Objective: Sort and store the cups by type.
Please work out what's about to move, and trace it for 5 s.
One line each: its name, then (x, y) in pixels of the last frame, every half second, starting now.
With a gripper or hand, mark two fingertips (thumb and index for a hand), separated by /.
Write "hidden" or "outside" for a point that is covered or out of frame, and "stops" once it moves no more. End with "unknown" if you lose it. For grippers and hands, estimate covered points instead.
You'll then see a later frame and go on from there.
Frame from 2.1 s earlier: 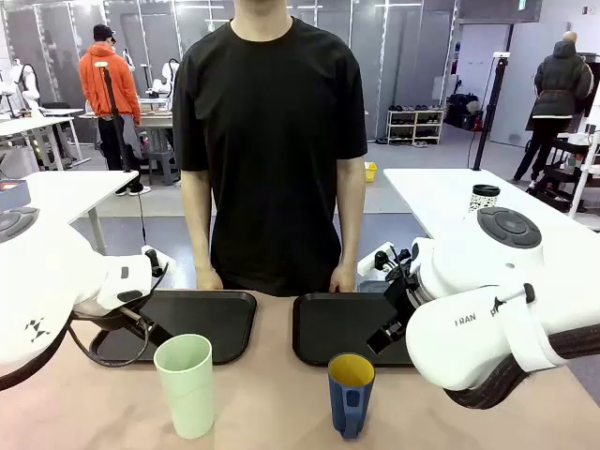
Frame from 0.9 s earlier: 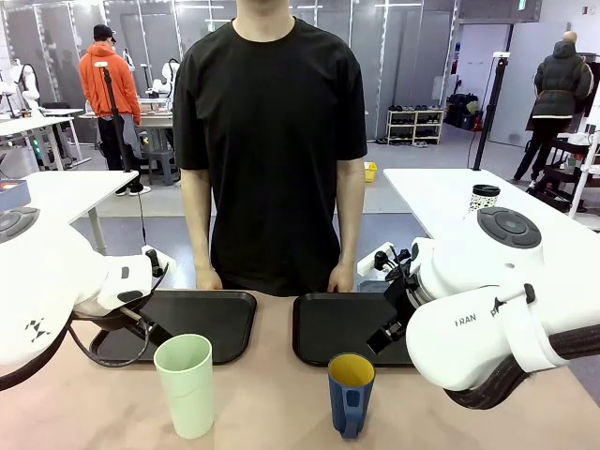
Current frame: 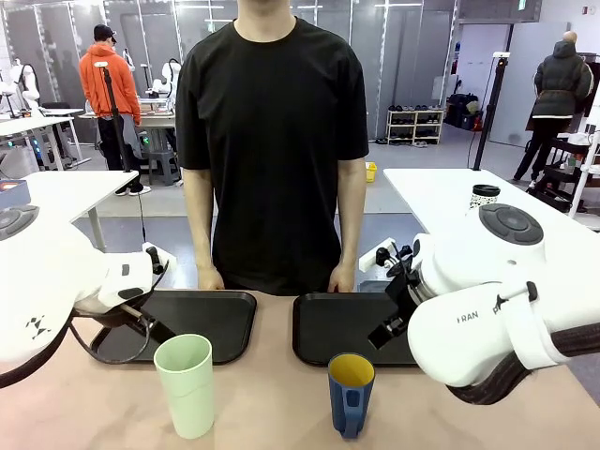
hand on the left: (224, 296)/(217, 307) (224, 296)/(217, 307) (224, 296)/(216, 307) (223, 296)/(216, 307) (222, 296)/(214, 307) (221, 296)/(213, 307) (220, 296)/(213, 307) (199, 242)/(188, 248) (198, 224)/(180, 240) (220, 254)/(193, 291) (228, 251)/(199, 285)
hand on the right: (330, 292)/(338, 304) (330, 292)/(338, 304) (330, 292)/(338, 304) (330, 292)/(338, 304) (330, 292)/(338, 304) (330, 292)/(338, 304) (330, 292)/(338, 304) (331, 292)/(339, 303) (329, 287)/(334, 297) (325, 278)/(326, 288) (331, 285)/(335, 294)
robot's left gripper: (171, 341)/(142, 321) (168, 282)/(133, 264) (174, 286)/(138, 268) (171, 286)/(135, 268) (134, 282)/(98, 272) (113, 290)/(80, 281) stops
robot's right gripper: (407, 316)/(375, 338) (421, 253)/(378, 269) (428, 258)/(380, 272) (431, 257)/(383, 270) (478, 265)/(431, 269) (496, 282)/(453, 288) stops

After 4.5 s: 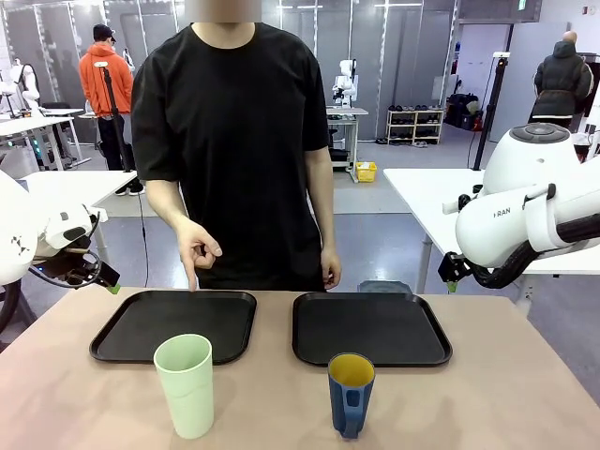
hand on the left: (220, 254)/(193, 291) (228, 251)/(199, 285) (234, 249)/(204, 280) (235, 250)/(204, 281) (235, 251)/(204, 282) (234, 250)/(202, 280) (234, 250)/(202, 279) (235, 249)/(205, 279) stops
hand on the right: (325, 278)/(326, 288) (331, 285)/(335, 294) (336, 291)/(343, 299) (338, 293)/(345, 301) stops
robot's left gripper: (116, 291)/(82, 284) (116, 291)/(82, 284) (116, 291)/(82, 284) (89, 307)/(69, 284) (58, 337)/(67, 299) (57, 340)/(69, 302) (65, 347)/(79, 309) (79, 390)/(105, 351) (109, 402)/(135, 361) (112, 386)/(137, 347) (119, 373)/(146, 338)

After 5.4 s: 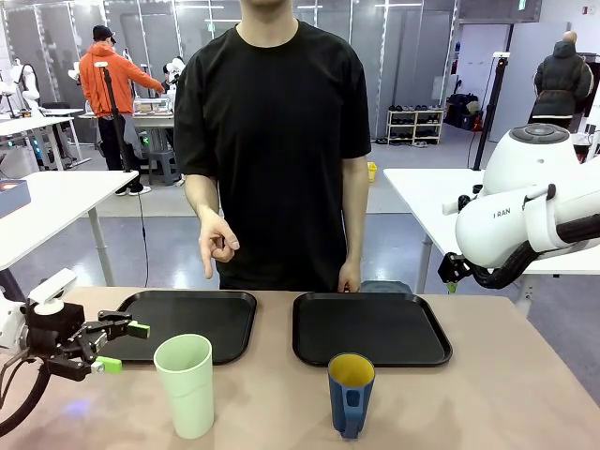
light green cup: (187, 385) (187, 385) (187, 385) (187, 385) (187, 385) (188, 385) (190, 385) (190, 386) (191, 385) (187, 378) (161, 351)
hand on the left: (238, 247)/(208, 278) (239, 248)/(211, 278) (242, 250)/(213, 280) (243, 251)/(214, 282) (243, 252)/(214, 283) (242, 252)/(214, 283) (242, 252)/(213, 283) (241, 252)/(213, 283) (241, 247)/(222, 271) (236, 248)/(234, 258) (218, 292)/(212, 303)
robot's left gripper: (122, 367)/(148, 334) (125, 372)/(152, 339) (138, 393)/(165, 359) (148, 403)/(176, 370) (157, 411)/(186, 377) (170, 411)/(199, 378) (179, 413)/(208, 380) (186, 418)/(217, 384) (194, 416)/(219, 389) (190, 415)/(217, 386) (158, 376)/(185, 347)

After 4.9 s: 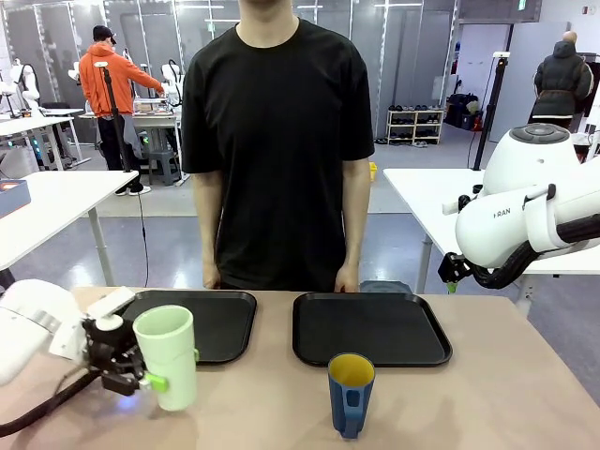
light green cup: (169, 356) (138, 335) (136, 335) (135, 336) (135, 336) (135, 336) (138, 330) (150, 303) (161, 281) (167, 275) (168, 284)
hand on the left: (218, 292)/(212, 302) (216, 293)/(211, 303) (216, 288)/(210, 297) (212, 269)/(202, 279) (193, 200)/(165, 211) (199, 242)/(172, 274) (210, 245)/(185, 277) (219, 245)/(195, 277) (226, 246)/(202, 277) stops
hand on the right: (337, 292)/(345, 302) (335, 292)/(344, 302) (333, 292)/(342, 302) (331, 292)/(339, 301) (324, 291)/(331, 297) (325, 285)/(327, 292) (324, 287)/(329, 294) (329, 290)/(336, 297) (333, 292)/(340, 299) stops
robot's left gripper: (168, 386)/(195, 357) (138, 362)/(164, 333) (138, 365)/(164, 335) (138, 365)/(165, 336) (138, 365)/(165, 336) (138, 365)/(165, 336) (138, 365)/(165, 336) (148, 338)/(171, 313) (168, 300)/(185, 282) (171, 294)/(188, 275) (172, 307)/(189, 287)

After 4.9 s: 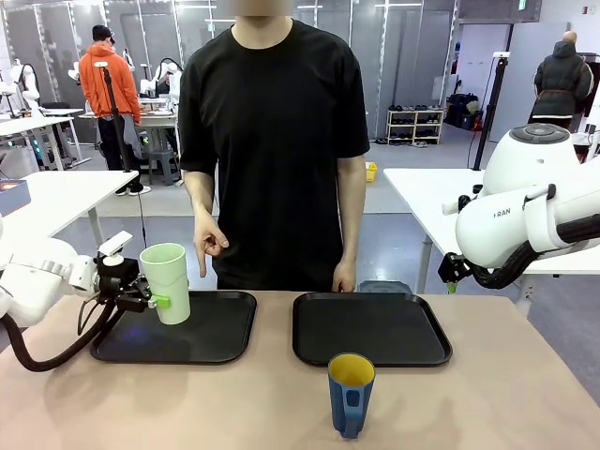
light green cup: (168, 282) (168, 292) (173, 297) stops
hand on the left: (228, 246)/(202, 277) (228, 246)/(202, 277) (228, 247)/(203, 278) (226, 263)/(207, 287) (224, 279)/(211, 296) (222, 293)/(215, 303) stops
robot's left gripper: (172, 304)/(188, 285) (173, 314)/(188, 293) (178, 318)/(193, 298) (178, 321)/(193, 301) (174, 324)/(192, 301) (164, 323)/(181, 300) (151, 319)/(165, 296) (125, 319)/(139, 296) stops

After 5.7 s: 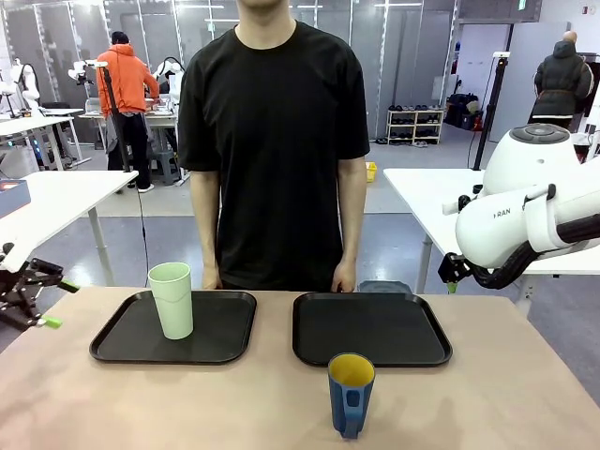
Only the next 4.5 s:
hand on the left: (221, 293)/(214, 304) (219, 293)/(211, 304) (216, 293)/(208, 304) (209, 288)/(202, 300) (202, 289)/(197, 300) (207, 292)/(201, 303) (214, 296)/(208, 307) (215, 296)/(209, 307) stops
hand on the right: (333, 292)/(340, 301) (325, 273)/(337, 292) (317, 255)/(334, 282) (308, 253)/(335, 288) (303, 255)/(331, 290) (306, 260)/(331, 295) (308, 265)/(332, 302) stops
robot's left gripper: (62, 324)/(79, 291) (32, 355)/(50, 320) stops
robot's right gripper: (494, 282)/(451, 289) (494, 282)/(451, 289) (494, 282)/(451, 289) (494, 282)/(451, 289) (494, 282)/(451, 289) (495, 281)/(453, 289) (511, 254)/(493, 286) (478, 247)/(488, 282) (467, 262)/(475, 297) (466, 262)/(474, 297)

